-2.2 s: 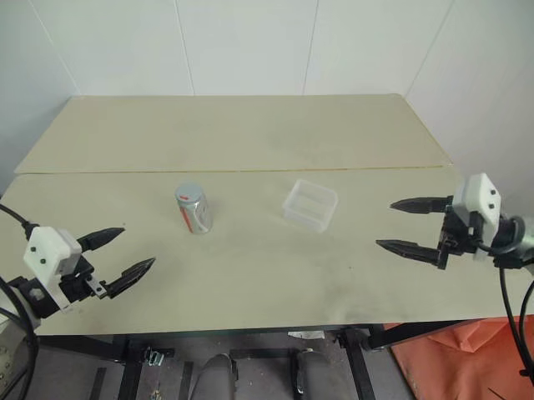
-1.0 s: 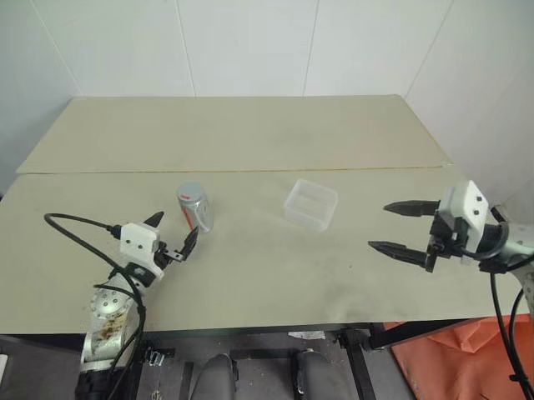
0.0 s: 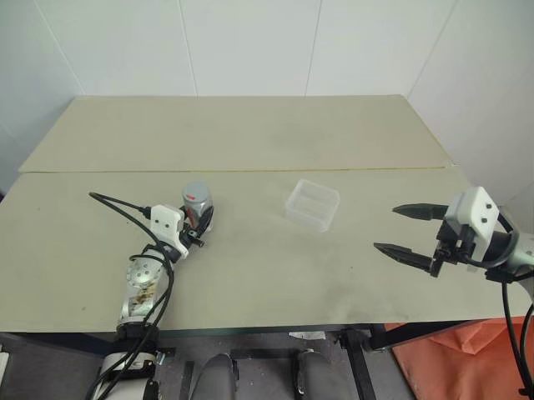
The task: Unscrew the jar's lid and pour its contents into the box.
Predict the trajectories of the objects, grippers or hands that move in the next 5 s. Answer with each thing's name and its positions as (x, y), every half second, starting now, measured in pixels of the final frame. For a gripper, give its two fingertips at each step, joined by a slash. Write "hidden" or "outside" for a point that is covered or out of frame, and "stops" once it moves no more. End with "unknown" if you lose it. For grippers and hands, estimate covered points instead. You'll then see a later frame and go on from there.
silver jar with red stripe: (199, 211) (222, 204) (258, 208) (269, 210) (273, 215) (282, 231) (286, 240) (285, 232) (283, 225) (278, 218) (276, 213)
gray lid with red mark: (195, 193) (219, 185) (257, 188) (267, 190) (272, 196) (281, 213) (287, 221) (285, 214) (284, 208) (280, 202) (278, 198)
left gripper: (187, 204)/(213, 206) (211, 198)/(237, 202) (248, 199)/(272, 207) (259, 200)/(282, 211) (263, 204)/(286, 218) (273, 218)/(295, 237) (281, 224)/(301, 245) (278, 218)/(300, 237) (275, 212)/(299, 228) (269, 206)/(293, 221) (265, 203)/(289, 217)
right gripper: (392, 210)/(373, 244) (323, 190)/(300, 221) (278, 176)/(249, 206) (269, 174)/(244, 199) (267, 177)/(249, 199) (266, 198)/(262, 226) (264, 212)/(276, 243) (287, 195)/(287, 232) (309, 177)/(299, 220) (298, 170)/(270, 202) (290, 176)/(256, 201)

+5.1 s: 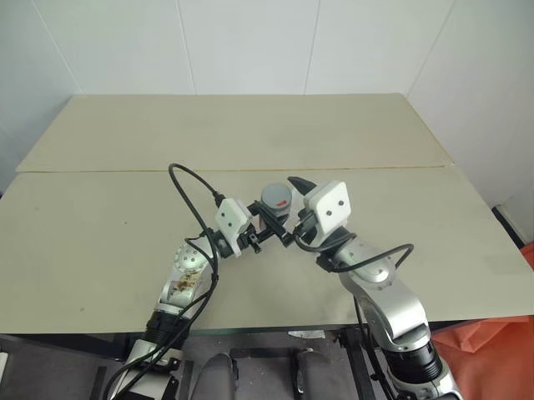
silver jar with red stripe: (275, 212) (276, 216) (278, 221) (292, 241) (296, 240) (295, 238) stops
gray lid with red mark: (277, 198) (277, 201) (279, 205) (293, 224) (297, 224) (296, 221) (294, 218) (290, 216) (292, 220) stops
left gripper: (264, 202)/(289, 216) (266, 205)/(289, 221) (269, 209)/(290, 227) (286, 225)/(304, 250) (290, 224)/(310, 249) (289, 221)/(309, 247) (287, 220)/(307, 245) (283, 217)/(304, 241) (285, 221)/(307, 244) stops
right gripper: (288, 177)/(254, 201) (283, 182)/(256, 205) (279, 188)/(259, 212) (278, 210)/(283, 244) (276, 213)/(293, 257) (278, 206)/(292, 252) (281, 198)/(289, 244) (290, 188)/(292, 234) (312, 193)/(316, 239) (273, 193)/(273, 243) (273, 191)/(273, 239)

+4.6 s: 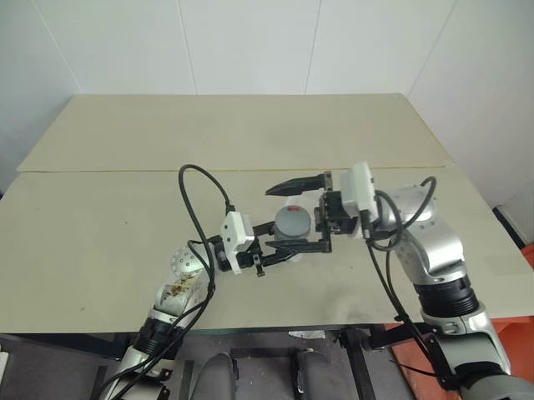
silver jar with red stripe: (292, 238) (291, 236) (288, 234) (287, 236) (290, 238) (291, 238) (291, 238) (290, 238) (291, 237) (279, 225) (275, 201)
gray lid with red mark: (293, 221) (293, 219) (290, 218) (289, 220) (291, 223) (293, 223) (294, 223) (292, 225) (299, 213) (358, 227) (376, 252)
left gripper: (286, 222)/(306, 246) (285, 221)/(305, 245) (282, 219)/(303, 242) (281, 220)/(302, 243) (284, 223)/(304, 246) (285, 223)/(305, 247) (286, 223)/(306, 246) (285, 223)/(305, 247) (286, 223)/(307, 247) (273, 213)/(293, 235) (269, 190)/(288, 210)
right gripper: (265, 193)/(264, 243) (275, 191)/(275, 238) (290, 191)/(290, 237) (310, 184)/(305, 225) (314, 202)/(315, 246) (288, 201)/(288, 246) (280, 203)/(280, 247) (277, 207)/(277, 242) (284, 195)/(282, 225) (354, 212)/(338, 230) (373, 224)/(349, 241)

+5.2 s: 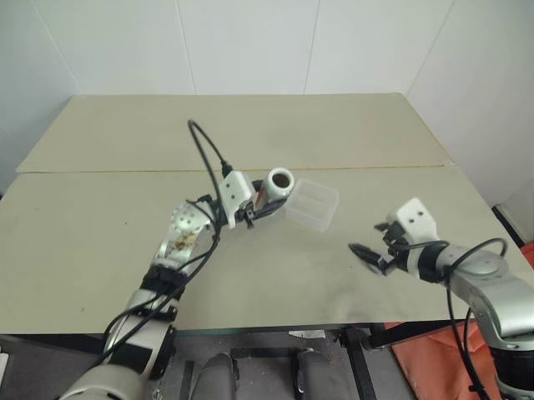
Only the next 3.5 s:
silver jar with red stripe: (274, 191) (301, 158) (318, 159) (312, 153) (285, 132) (262, 183) (257, 194) (257, 194)
gray lid with red mark: (378, 262) (388, 267) (394, 270) (393, 269) (390, 266) (385, 264) (379, 261) (379, 261)
left gripper: (268, 180)/(287, 199) (304, 152)/(310, 162) (330, 158)/(335, 154) (321, 151)/(328, 150) (280, 125)/(298, 135) (253, 178)/(275, 182) (246, 188)/(270, 192) (232, 191)/(261, 201)
right gripper: (374, 227)/(348, 245) (368, 211)/(341, 234) (377, 220)/(348, 243) (380, 214)/(349, 236) (370, 210)/(340, 232) (355, 214)/(329, 238) (358, 221)/(332, 243) (358, 228)/(334, 251)

